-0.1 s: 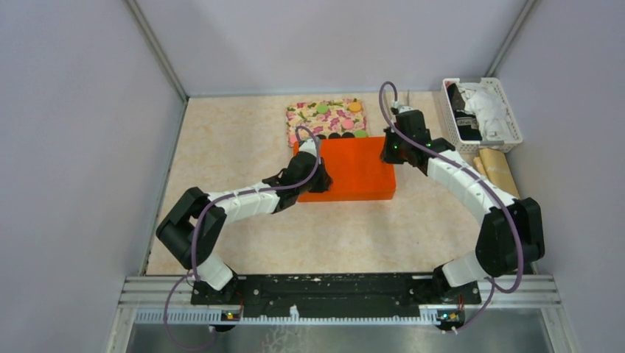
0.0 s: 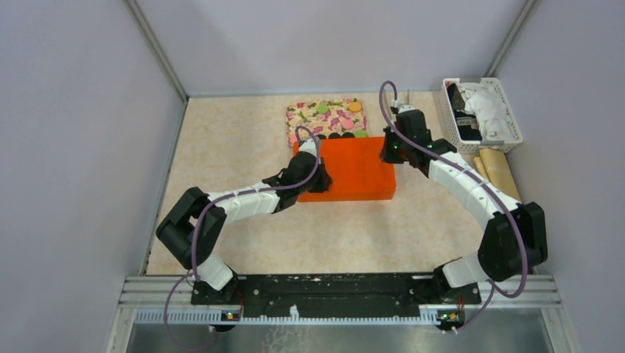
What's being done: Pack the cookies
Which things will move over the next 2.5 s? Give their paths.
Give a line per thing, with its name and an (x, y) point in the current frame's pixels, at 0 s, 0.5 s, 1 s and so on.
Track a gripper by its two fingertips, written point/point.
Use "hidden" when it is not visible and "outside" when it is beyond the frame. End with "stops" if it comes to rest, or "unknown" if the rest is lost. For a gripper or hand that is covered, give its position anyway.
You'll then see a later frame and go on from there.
robot's left gripper: (332, 181)/(332, 181) (332, 182)/(332, 182) (329, 184)/(329, 184) (321, 184)/(321, 184) (289, 161)/(316, 163) (248, 152)/(279, 148)
robot's right gripper: (380, 155)/(380, 155) (387, 183)/(387, 183) (390, 180)/(390, 180) (377, 173)/(403, 173) (384, 165)/(412, 166) (393, 157)/(422, 160)

